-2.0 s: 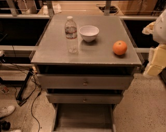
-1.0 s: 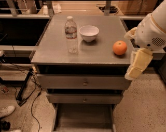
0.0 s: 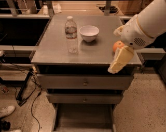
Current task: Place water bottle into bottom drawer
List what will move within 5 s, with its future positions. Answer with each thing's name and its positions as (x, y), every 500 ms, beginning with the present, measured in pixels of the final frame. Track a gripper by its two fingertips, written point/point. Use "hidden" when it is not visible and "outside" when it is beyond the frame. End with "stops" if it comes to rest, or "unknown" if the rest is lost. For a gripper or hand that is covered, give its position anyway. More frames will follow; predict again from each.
robot gripper with cream fingers: (111, 71)/(115, 33) (105, 69)/(110, 32) (102, 69)/(109, 32) (96, 66)/(103, 33) (89, 64)/(98, 35) (82, 59)/(91, 32) (75, 55)/(85, 30) (73, 53)/(81, 30) (70, 51)/(78, 29) (68, 50)/(76, 29) (68, 48)/(75, 30)

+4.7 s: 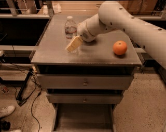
clear plastic water bottle: (72, 36) (71, 35) (71, 35) (71, 35) (72, 34) (74, 35) (77, 36) (82, 40) (85, 50) (87, 63) (86, 71)
robot gripper with cream fingers: (67, 50)/(75, 29) (68, 47)/(74, 31) (69, 43)/(72, 34) (70, 43)/(73, 33) (71, 43)/(74, 33) (73, 44)/(76, 33) (76, 47)/(79, 34) (80, 52)/(83, 38) (82, 61)/(86, 47) (83, 72)/(87, 60) (82, 79)/(87, 69)

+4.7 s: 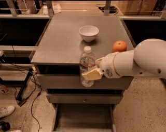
clear plastic water bottle: (87, 67) (86, 73) (84, 78) (83, 83) (83, 86) (88, 96) (93, 100) (93, 101) (94, 104) (93, 106) (93, 107)
robot gripper with cream fingers: (83, 76)/(88, 64) (81, 81)/(87, 71) (79, 85)/(86, 77) (77, 90)/(86, 82) (77, 92)/(87, 84) (81, 100)/(92, 94) (86, 103)/(98, 99) (86, 104)/(98, 100) (86, 106)/(99, 103) (86, 107)/(98, 105) (86, 108)/(98, 106)

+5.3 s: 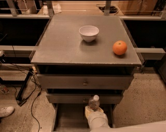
clear plastic water bottle: (93, 107) (91, 107) (91, 108) (92, 109) (94, 112) (93, 113) (92, 116) (91, 118) (91, 119) stops
robot gripper with cream fingers: (86, 108)/(98, 107) (85, 107)/(96, 108) (85, 107)/(96, 108) (85, 108)/(96, 110) (88, 110)/(98, 113) (87, 111)/(97, 114) (86, 114)/(96, 118) (85, 118)/(95, 121) (85, 118)/(95, 122) stops

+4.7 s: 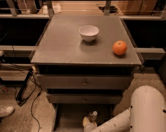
clear plastic water bottle: (91, 120) (92, 121) (93, 122) (93, 123) (91, 123) (88, 124) (87, 123) (88, 122) (89, 123) (90, 124) (90, 124)
robot gripper with cream fingers: (85, 118)/(94, 122) (87, 119)/(95, 123) (88, 120)/(96, 125) (88, 120)/(96, 125) (86, 121)/(93, 126) (83, 122)/(90, 126) (82, 122)/(89, 126) (83, 121)/(89, 125) (85, 121)/(91, 125) (86, 122)/(91, 126) (86, 122)/(91, 126)

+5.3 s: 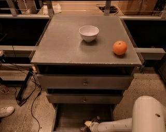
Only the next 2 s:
clear plastic water bottle: (89, 124) (89, 124) (89, 124) (79, 113) (70, 103)
robot gripper with cream fingers: (86, 122)/(91, 126) (86, 122)/(91, 126) (86, 122)/(91, 126) (84, 121)/(91, 128) (83, 119)/(91, 129)

